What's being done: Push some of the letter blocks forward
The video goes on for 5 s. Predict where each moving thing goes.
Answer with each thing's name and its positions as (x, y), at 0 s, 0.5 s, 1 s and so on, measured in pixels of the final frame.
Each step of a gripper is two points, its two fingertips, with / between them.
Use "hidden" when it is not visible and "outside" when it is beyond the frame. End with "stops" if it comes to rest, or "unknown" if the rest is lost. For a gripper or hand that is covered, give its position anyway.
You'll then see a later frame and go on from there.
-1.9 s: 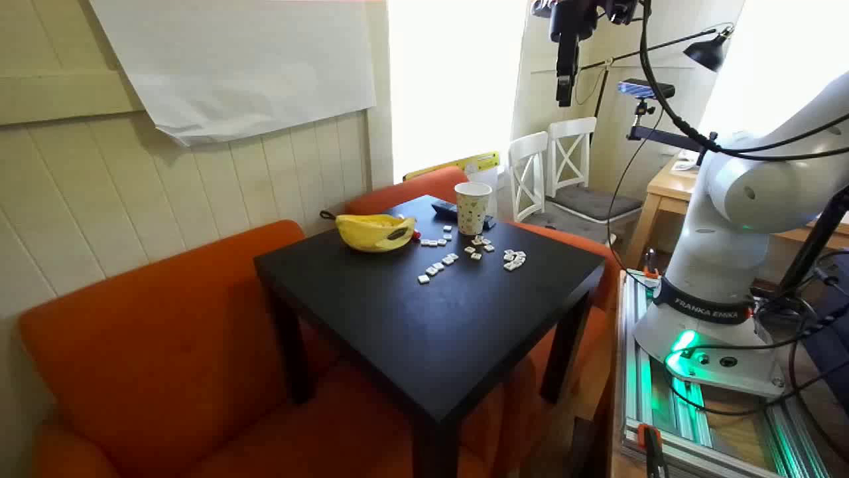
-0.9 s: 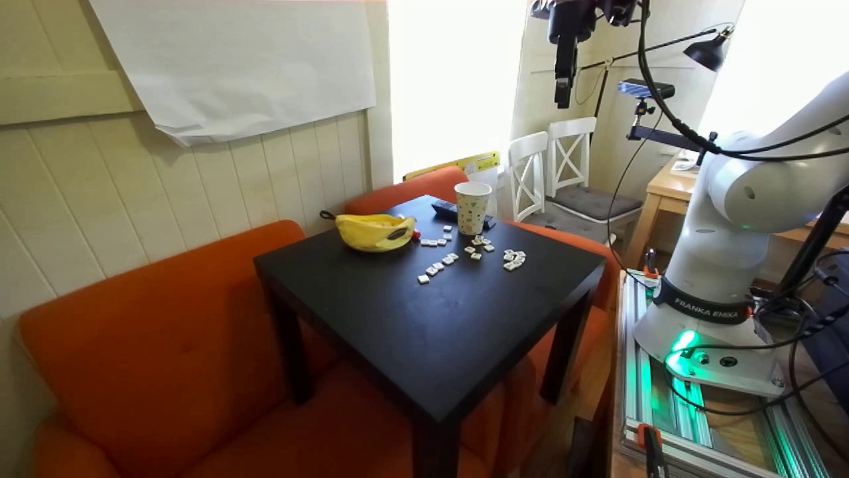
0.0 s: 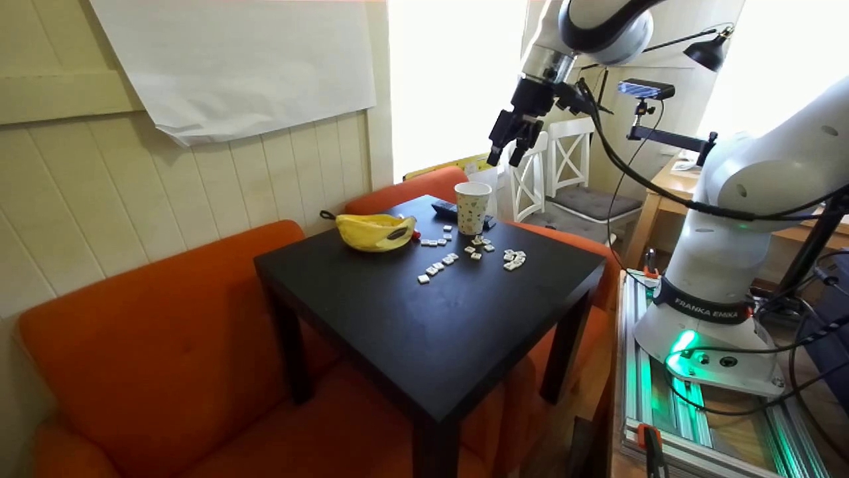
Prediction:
gripper: (512, 166)/(492, 166) (514, 158)/(488, 164) (548, 180)/(523, 191) (533, 207)/(514, 215) (497, 216)/(478, 226) (496, 236)/(478, 250) (495, 239)/(475, 253) (545, 225)/(527, 243) (561, 236)/(555, 245) (541, 250)/(541, 250) (531, 261)/(530, 261)

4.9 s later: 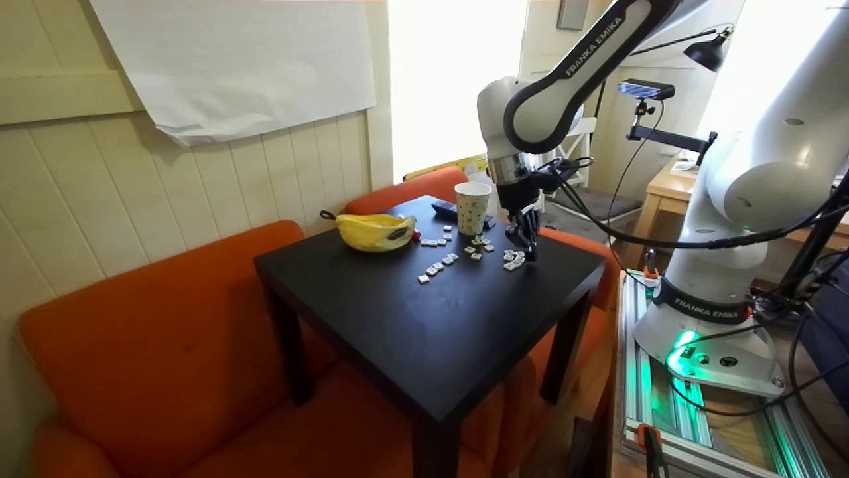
white letter tile: (520, 259) (514, 259) (503, 258) stops
gripper: (532, 259)/(532, 260) (524, 262)/(524, 262) (492, 258)/(491, 258) (514, 257)/(514, 257) (524, 237)/(524, 237) (522, 236)/(521, 236) (530, 246)/(530, 246) (535, 252)/(535, 252) (533, 255)/(533, 256) (522, 259)/(522, 259) (521, 259)/(521, 259)

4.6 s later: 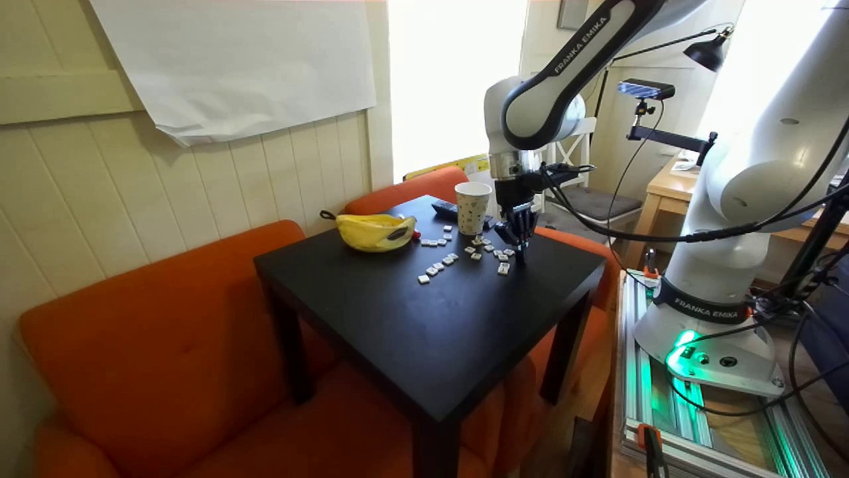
white letter tile: (497, 252) (492, 251) (486, 250) (479, 250) (466, 249) stops
gripper: (522, 259)/(521, 259) (519, 258)/(519, 258) (502, 254)/(502, 254) (490, 251)/(489, 251) (475, 249)/(475, 250) (468, 248)/(468, 248) (498, 242)/(497, 242) (550, 246)/(550, 246) (547, 257)/(546, 257) (520, 266)/(519, 266) (512, 270)/(512, 270)

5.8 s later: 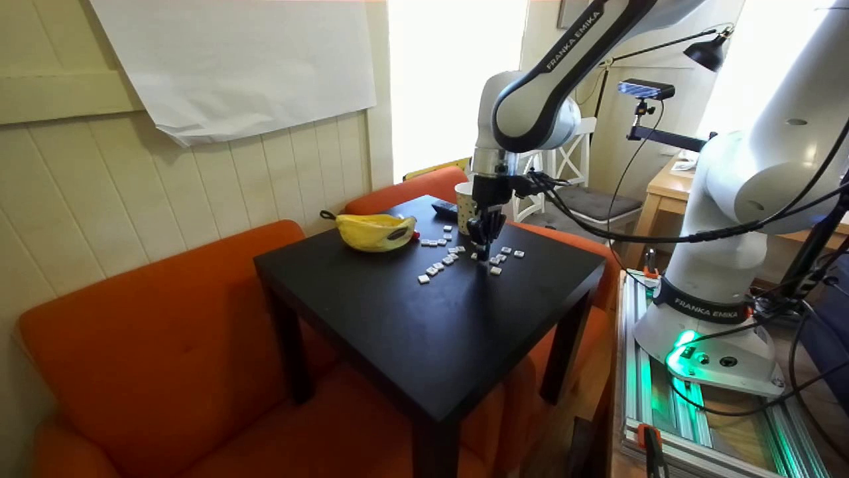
white letter tile: (494, 260) (494, 260) (494, 260) (494, 260) (493, 260) (482, 257) (462, 252) (451, 247) stops
white letter tile: (460, 248) (460, 248) (460, 248) (460, 248) (460, 248) (459, 248) (451, 244) (439, 239) stops
white letter tile: (476, 256) (476, 256) (476, 256) (476, 256) (476, 256) (473, 255) (457, 250) (445, 246) stops
gripper: (483, 260)/(482, 260) (488, 265)/(487, 265) (507, 267)/(507, 267) (505, 265)/(505, 265) (504, 264)/(504, 264) (492, 261)/(492, 261) (472, 256)/(472, 256) (458, 250)/(457, 251) (481, 253)/(481, 253) (522, 238)/(521, 238) (525, 243)/(524, 244)

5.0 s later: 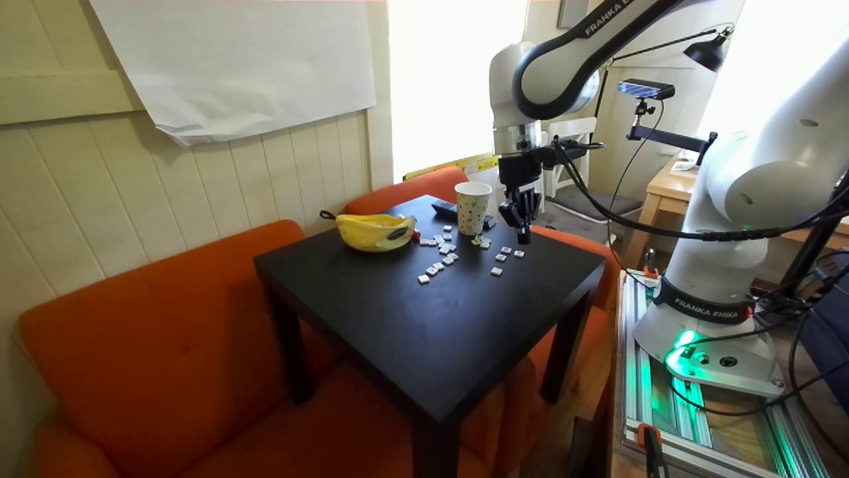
gripper: (525, 243)/(524, 244) (512, 256)/(512, 256) (512, 263)/(512, 263) (502, 260)/(502, 260) (484, 253)/(483, 253) (488, 256)/(488, 256) (515, 261)/(514, 261) (521, 258)/(521, 258) (528, 257)/(528, 257) stops

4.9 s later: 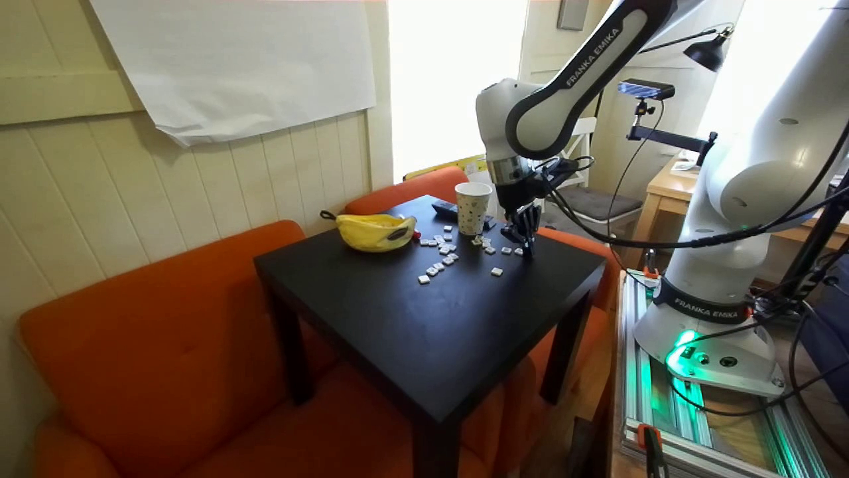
white letter tile: (519, 251) (505, 247) (503, 244) (503, 244) (503, 244) (503, 244) (501, 244) (498, 244) (483, 242) (471, 241) (459, 240)
white letter tile: (505, 250) (499, 248) (486, 244) (479, 244) stops
white letter tile: (484, 246) (484, 245) (479, 243) (472, 242) (472, 242) (472, 242) (472, 242) (472, 242) (472, 242) (462, 240) (451, 238)
gripper: (529, 254)/(529, 254) (511, 250)/(511, 250) (496, 246)/(495, 246) (487, 245)/(487, 245) (501, 231)/(501, 231) (517, 228)/(516, 228) (511, 241)/(511, 242) (506, 244)/(506, 244) (492, 243)/(492, 243) (471, 241)/(471, 241) (466, 243)/(466, 243)

